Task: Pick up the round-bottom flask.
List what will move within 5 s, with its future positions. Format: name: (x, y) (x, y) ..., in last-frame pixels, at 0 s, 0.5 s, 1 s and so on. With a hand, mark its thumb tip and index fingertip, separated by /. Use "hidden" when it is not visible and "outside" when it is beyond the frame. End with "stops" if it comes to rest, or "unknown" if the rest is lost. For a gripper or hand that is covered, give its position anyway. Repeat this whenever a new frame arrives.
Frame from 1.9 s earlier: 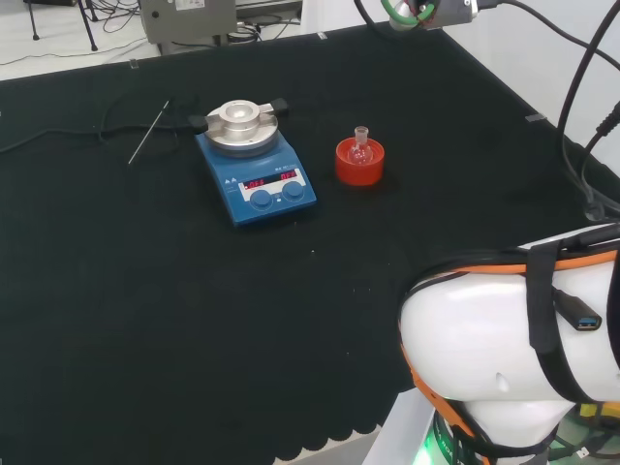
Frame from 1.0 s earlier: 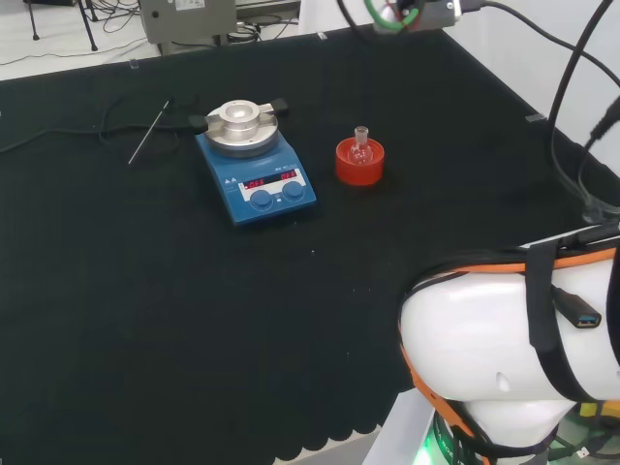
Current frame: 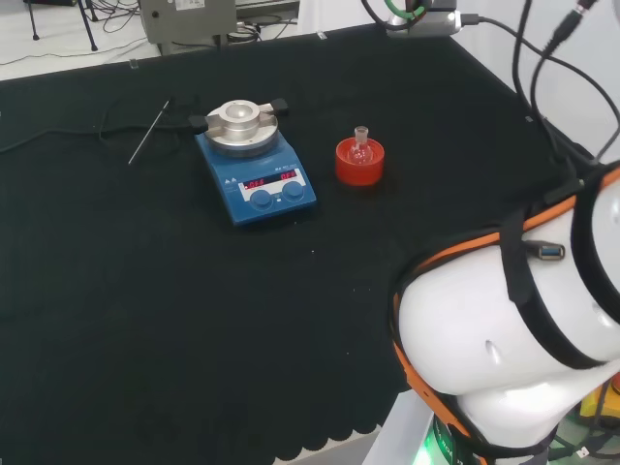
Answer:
white robot hand: outside (335, 13)/(355, 1) (337, 26)/(357, 5) (344, 37)/(366, 12) (358, 53)/(380, 27) (352, 85)/(374, 58) (330, 123)/(353, 98) (338, 125)/(360, 102) (343, 132)/(366, 109) (348, 136)/(368, 116) (351, 140)/(368, 122)

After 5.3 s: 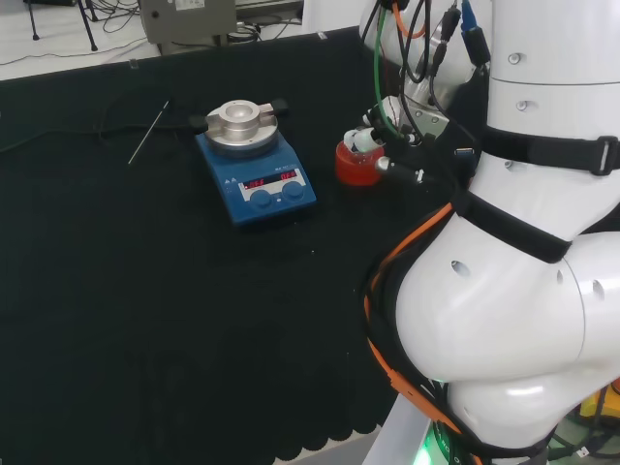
white robot hand: (350, 141)/(365, 125) (349, 143)/(361, 128) (348, 145)/(357, 132) (353, 144)/(359, 132) (351, 144)/(358, 132) (351, 144)/(358, 132) (351, 144)/(358, 132) (353, 143)/(358, 132) (352, 143)/(355, 132) (351, 142)/(352, 132) (349, 142)/(348, 133)

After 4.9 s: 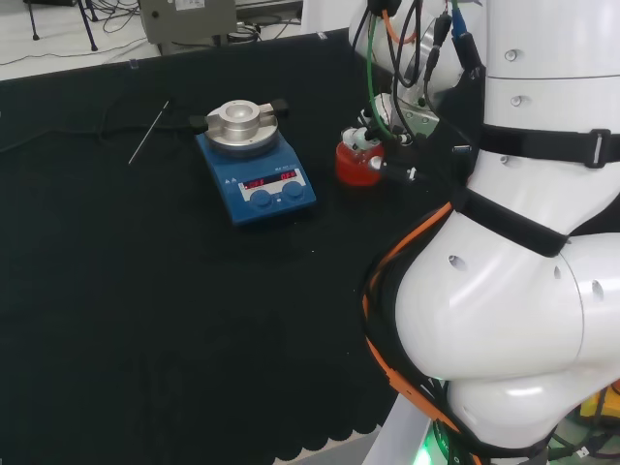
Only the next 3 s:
small glass round-bottom flask: (359, 148) (357, 148) (357, 147) (357, 145) (357, 143) (358, 132) (358, 115)
white robot hand: (350, 141)/(349, 133) (345, 144)/(345, 135) (343, 144)/(345, 134) (344, 141)/(346, 131) (345, 138)/(347, 129) (345, 126)/(348, 117) (344, 108)/(348, 99)

